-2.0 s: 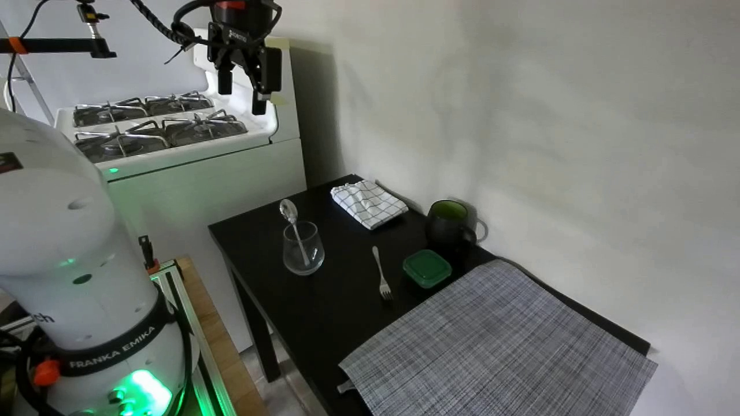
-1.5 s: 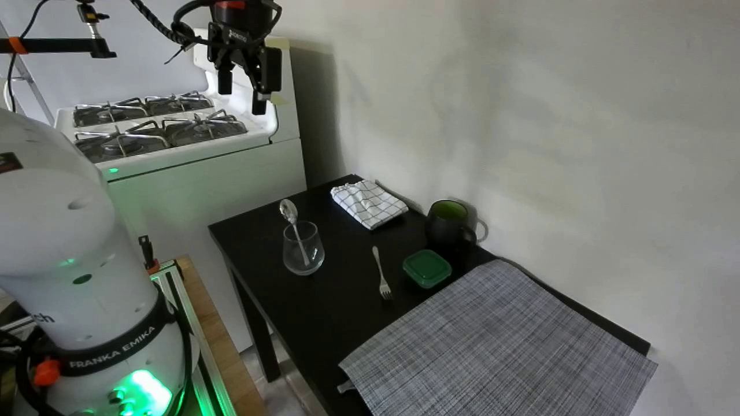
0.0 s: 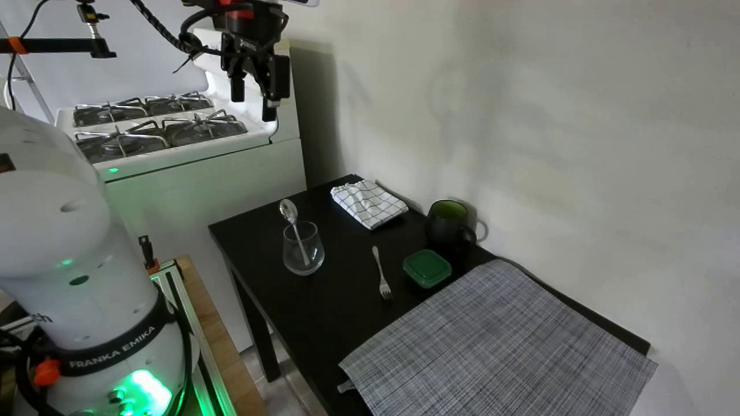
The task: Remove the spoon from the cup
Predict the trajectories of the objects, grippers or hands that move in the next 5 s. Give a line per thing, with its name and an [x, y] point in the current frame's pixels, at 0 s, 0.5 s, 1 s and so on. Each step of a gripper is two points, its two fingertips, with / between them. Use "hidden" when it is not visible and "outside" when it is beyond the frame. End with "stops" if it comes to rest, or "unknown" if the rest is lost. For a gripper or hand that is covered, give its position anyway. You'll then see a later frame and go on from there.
gripper: [269, 121]/[240, 104] [278, 141]/[253, 127] [279, 155]/[257, 143] [282, 175]/[264, 164] [289, 182]/[273, 172] [289, 184]/[273, 175] [296, 188]/[280, 181] [295, 198]/[283, 192] [298, 205]/[287, 200] [298, 212]/[289, 207] [296, 216]/[287, 209]

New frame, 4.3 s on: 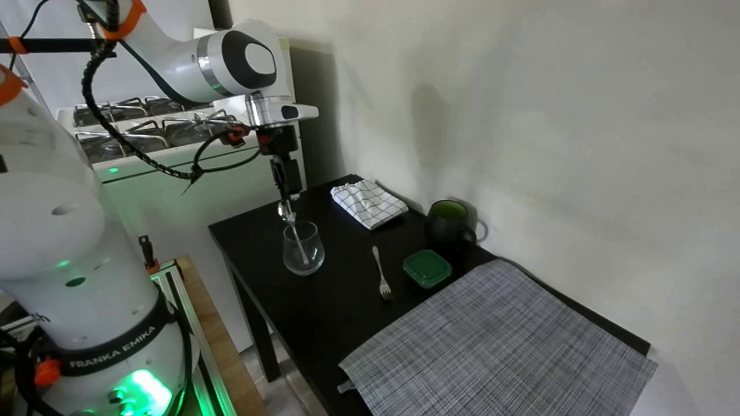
metal spoon: [294, 231] [293, 232] [293, 232] [293, 233] [293, 233] [292, 233] [291, 231] [291, 230] [295, 228] [296, 222] [289, 211]
gripper: [298, 210]/[289, 205] [297, 215]/[288, 210] [293, 218]/[283, 212] [289, 221]/[279, 216] [287, 224]/[282, 221] [288, 224]/[281, 221] [286, 224]/[284, 223] [286, 224]/[285, 223] [291, 223]/[290, 223] [293, 218]/[292, 217] [287, 208]/[286, 207]

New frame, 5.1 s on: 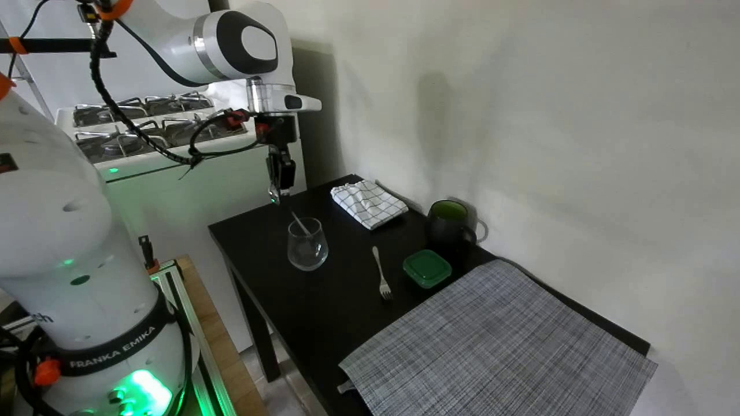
metal spoon: [288, 209] [289, 195] [288, 178] [302, 185] [316, 191] [330, 198] [335, 211] [341, 224] [346, 236] [349, 238] [352, 241]
gripper: [287, 206]/[285, 205] [287, 189]/[285, 188] [285, 169]/[284, 169] [294, 167]/[293, 167] [311, 173]/[309, 172] [330, 193]/[328, 192] [340, 204]/[338, 203] [338, 224]/[335, 222] [347, 236]/[344, 234] [356, 236]/[354, 234] [355, 240]/[352, 238]

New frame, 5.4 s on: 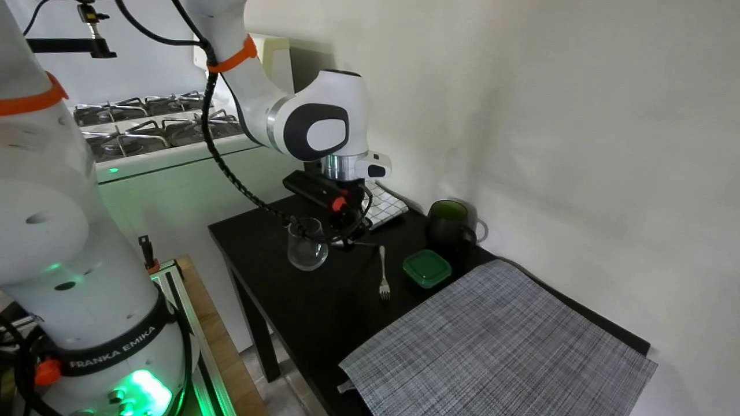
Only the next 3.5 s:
metal spoon: [354, 243] [355, 252] [357, 262] [358, 270] stops
gripper: [349, 250]/[346, 249] [339, 268]/[336, 266] [340, 281]/[337, 279] [351, 286]/[348, 284] [360, 290]/[345, 280] [376, 275]/[348, 258] [382, 238]/[352, 224] [359, 202]/[328, 190]

